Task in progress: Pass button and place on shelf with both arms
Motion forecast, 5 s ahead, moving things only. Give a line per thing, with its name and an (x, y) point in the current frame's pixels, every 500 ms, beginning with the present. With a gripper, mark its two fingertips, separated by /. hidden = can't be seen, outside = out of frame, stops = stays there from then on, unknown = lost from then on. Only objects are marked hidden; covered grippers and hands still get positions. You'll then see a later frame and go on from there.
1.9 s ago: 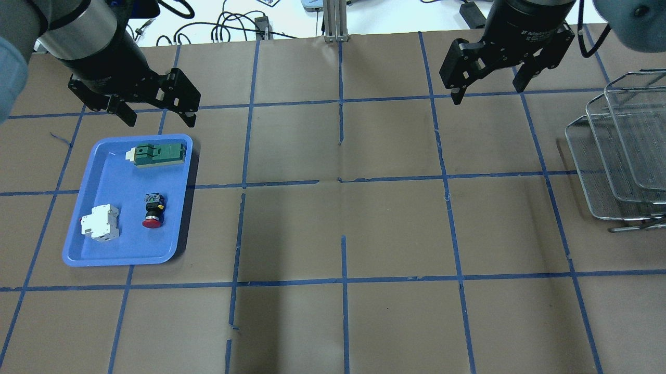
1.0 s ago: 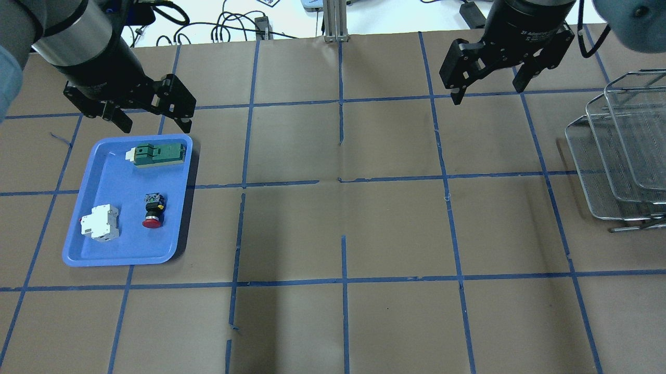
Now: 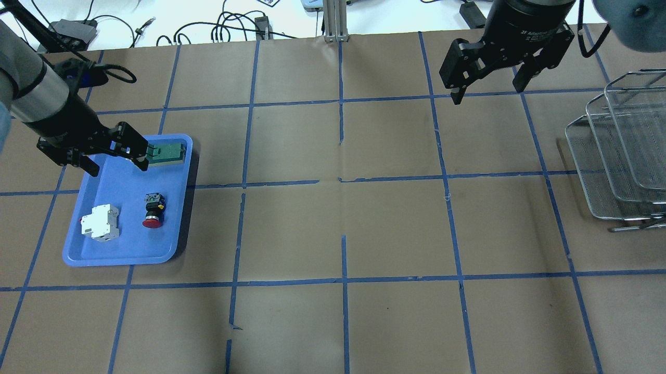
red-capped push button: (154, 210) (154, 210) (154, 210) (154, 210) (155, 209) (160, 200) (165, 192) (208, 170) (333, 131) (364, 133) (364, 135)
robot's left gripper: (102, 177)/(147, 172) (126, 206)/(162, 204) (131, 215)/(166, 212) (136, 219)/(170, 214) (143, 221)/(167, 218) (148, 217)/(160, 216) (158, 206)/(170, 203) (226, 177)/(234, 169) (335, 151)/(339, 136) (374, 153)/(374, 138) (374, 154)/(374, 139)
robot's right gripper: (458, 99)/(515, 89) (458, 100)/(515, 89) (458, 99)/(515, 89) (458, 99)/(515, 89) (458, 100)/(515, 89) (458, 99)/(515, 89) (458, 100)/(515, 89) (458, 100)/(515, 89) (458, 100)/(515, 89) (457, 99)/(514, 88) (461, 85)/(520, 74)

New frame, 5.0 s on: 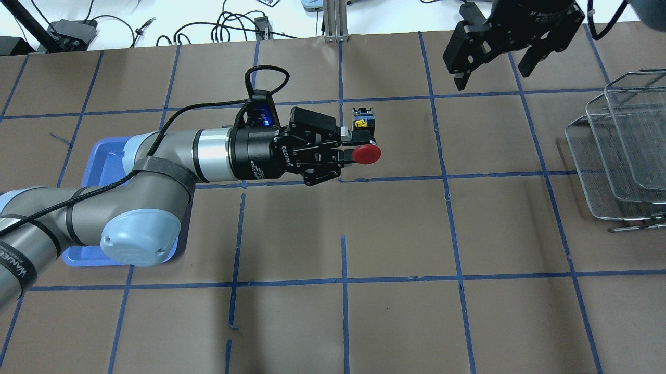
robot's left gripper: (374, 154)/(374, 139) (374, 154)/(374, 138) (374, 153)/(374, 138) (374, 154)/(374, 138) (374, 154)/(374, 139) (374, 154)/(374, 138) (374, 154)/(374, 138) (374, 154)/(374, 139) (374, 153)/(374, 138) (374, 155)/(373, 138) (359, 162)/(356, 116)
robot's right gripper: (461, 85)/(520, 74) (461, 81)/(520, 71) (466, 76)/(516, 83) (446, 47)/(471, 85) (410, 42)/(423, 89) (379, 60)/(390, 107) (364, 76)/(376, 123) (349, 91)/(363, 138) (344, 101)/(355, 134) (345, 107)/(353, 129) (350, 107)/(358, 128)

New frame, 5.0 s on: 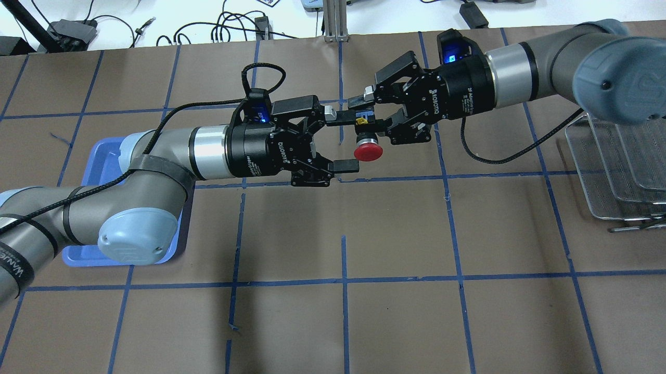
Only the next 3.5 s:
red-capped push button: (366, 134) (420, 134) (592, 132) hidden (660, 133) (653, 130) stops
robot's left gripper: (361, 163)/(358, 118) (302, 143)/(300, 100) (258, 150)/(276, 115) (208, 149)/(245, 128) (142, 128)/(195, 119) (135, 122)/(190, 117) (142, 121)/(195, 115) (143, 121)/(195, 115)
robot's right gripper: (349, 107)/(357, 128) (432, 112)/(444, 127) (570, 117)/(589, 123) outside outside outside (653, 84)/outside (529, 69)/(588, 66)

